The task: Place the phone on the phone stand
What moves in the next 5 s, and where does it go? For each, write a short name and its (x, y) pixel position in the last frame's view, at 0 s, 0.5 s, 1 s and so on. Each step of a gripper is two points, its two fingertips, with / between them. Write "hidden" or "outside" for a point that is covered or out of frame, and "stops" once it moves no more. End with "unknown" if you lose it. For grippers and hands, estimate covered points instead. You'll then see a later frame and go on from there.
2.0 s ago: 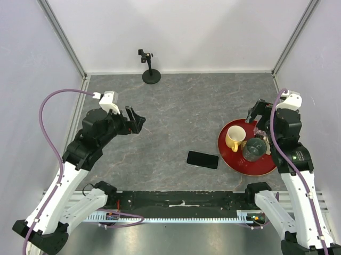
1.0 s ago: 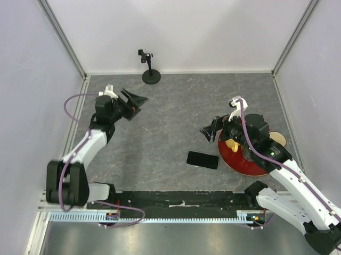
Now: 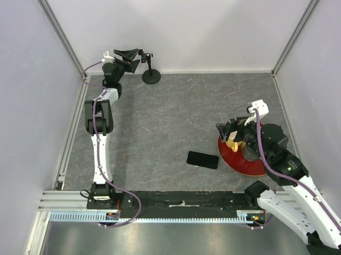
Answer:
black phone stand: (150, 68) (150, 68) (151, 74) (159, 112) (161, 123) (161, 130) stops
robot's left gripper: (140, 59)/(139, 50) (150, 60)/(151, 52) (150, 62)/(151, 58) (162, 98)/(163, 93) (163, 116)/(164, 103) (155, 138)/(159, 127) (135, 141)/(144, 137) (130, 140)/(141, 138) (142, 148)/(151, 144) (149, 147)/(159, 144) (170, 153)/(178, 152)
robot's right gripper: (217, 123)/(236, 118) (219, 123)/(238, 118) (222, 124)/(241, 119) (206, 129)/(222, 126) (199, 136)/(215, 134) (175, 151)/(191, 145) (152, 139)/(166, 133) (157, 126)/(164, 124) (160, 123)/(164, 121) (163, 130)/(181, 124) (194, 157)/(209, 159)

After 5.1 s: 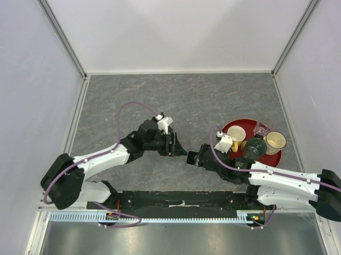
black smartphone: (202, 160) (202, 160) (201, 162) (198, 164) (198, 164) (198, 164) (198, 164) (198, 164) (197, 162) (191, 163) (188, 154)
robot's left gripper: (177, 152)/(186, 153) (198, 142)/(204, 144) (197, 151)/(202, 153) (179, 162)/(190, 165) (181, 159)/(192, 172) (191, 157)/(199, 171) (193, 160)/(201, 175) (192, 159)/(201, 173) (193, 160)/(200, 171) (185, 160)/(194, 170) (181, 149)/(193, 158)
robot's right gripper: (196, 157)/(212, 160) (212, 166)/(218, 169) (207, 165)/(214, 169) (201, 160)/(215, 164) (205, 158)/(218, 161) (210, 156)/(222, 159) (206, 157)/(219, 160) (203, 159)/(216, 162) (216, 154)/(227, 160) (222, 151)/(231, 159) (200, 148)/(209, 151)

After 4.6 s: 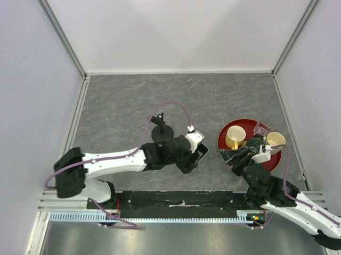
black smartphone: (192, 158) (187, 153) (183, 150) (187, 156) (192, 164) (189, 170) (184, 169) (184, 163) (159, 145) (122, 133) (113, 135)
robot's left gripper: (186, 155)/(196, 165) (180, 148)/(191, 157) (176, 148)/(188, 157) (179, 150)/(190, 159) (180, 148)/(187, 156) (191, 162)/(191, 163) (185, 155)/(185, 155) (186, 152)/(187, 156) (179, 145)/(179, 146) (106, 122)/(107, 122) (111, 129)/(112, 129)
robot's right gripper: (219, 150)/(227, 158) (192, 148)/(202, 148) (184, 146)/(188, 146) (188, 149)/(188, 148) (197, 156)/(197, 156) (186, 169)/(186, 168) (182, 175)/(183, 167) (183, 171)/(183, 171) (177, 165)/(181, 155) (152, 122)/(168, 122) (151, 121)/(167, 121)

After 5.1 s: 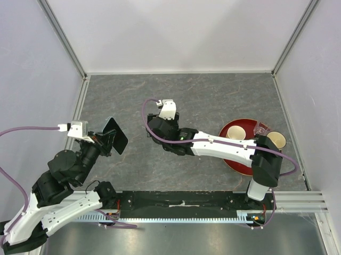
black phone stand: (161, 129) (161, 129) (162, 130) (162, 130) (162, 130) (162, 130) (165, 133) (171, 142) (173, 147) stops
black smartphone: (115, 135) (122, 138) (129, 139) (132, 140) (136, 141) (138, 140) (148, 144) (167, 146) (179, 147) (184, 141) (186, 137)
robot's left gripper: (113, 129)/(115, 129) (121, 131)/(122, 131) (129, 133)/(130, 133) (132, 134)/(133, 134) (136, 134)/(137, 134) (138, 133)/(139, 134) (145, 136)/(146, 137) (168, 139)/(169, 140) (182, 143)/(182, 145) (188, 138)/(187, 139) (189, 133)/(189, 134)
robot's right gripper: (152, 124)/(168, 123) (158, 131)/(170, 127) (166, 122)/(175, 119) (167, 124)/(172, 122) (168, 123)/(172, 122) (168, 121)/(171, 120) (170, 120)/(170, 120) (183, 134)/(183, 134) (183, 135)/(183, 135) (183, 132)/(183, 132) (180, 132)/(180, 132)

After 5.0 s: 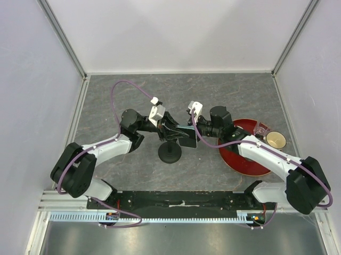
black phone stand: (173, 146) (172, 146) (172, 145) (171, 144) (172, 140) (174, 137) (175, 138) (167, 128) (163, 124) stops
black smartphone: (186, 137) (184, 137) (183, 136) (182, 134) (181, 134) (177, 130) (175, 129) (167, 120) (165, 117) (165, 113) (164, 112)
robot's left gripper: (189, 133)/(189, 134) (183, 131)/(183, 132) (184, 132)/(184, 134) (184, 131)/(184, 132) (182, 130)/(182, 131) (177, 132)/(179, 134) (172, 126)/(174, 127) (161, 116)/(163, 117) (153, 121)/(164, 123) (133, 125)/(147, 128) (124, 127)/(138, 130)
robot's right gripper: (180, 132)/(180, 132) (180, 132)/(180, 132) (179, 131)/(179, 131) (177, 129)/(177, 129) (179, 128)/(179, 128) (188, 128)/(188, 128) (185, 129)/(185, 129) (177, 140)/(192, 131) (177, 149)/(191, 137) (161, 128)/(175, 115) (156, 117)/(170, 104)

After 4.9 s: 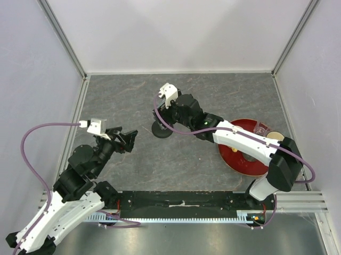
robot's left gripper: (122, 127)/(136, 130) (125, 128)/(139, 132) (126, 128)/(140, 132) (126, 127)/(139, 131) (126, 127)/(139, 131) (125, 127)/(140, 131) (125, 127)/(141, 131) (126, 127)/(141, 131) (127, 127)/(142, 132) stops
robot's right gripper: (156, 116)/(170, 104) (157, 116)/(169, 103) (157, 118)/(169, 105) (152, 132)/(166, 121) (154, 128)/(169, 118) (156, 117)/(169, 103) (155, 118)/(167, 103) (158, 116)/(168, 101) (165, 115)/(171, 98) (163, 115)/(167, 97) (163, 116)/(165, 101)

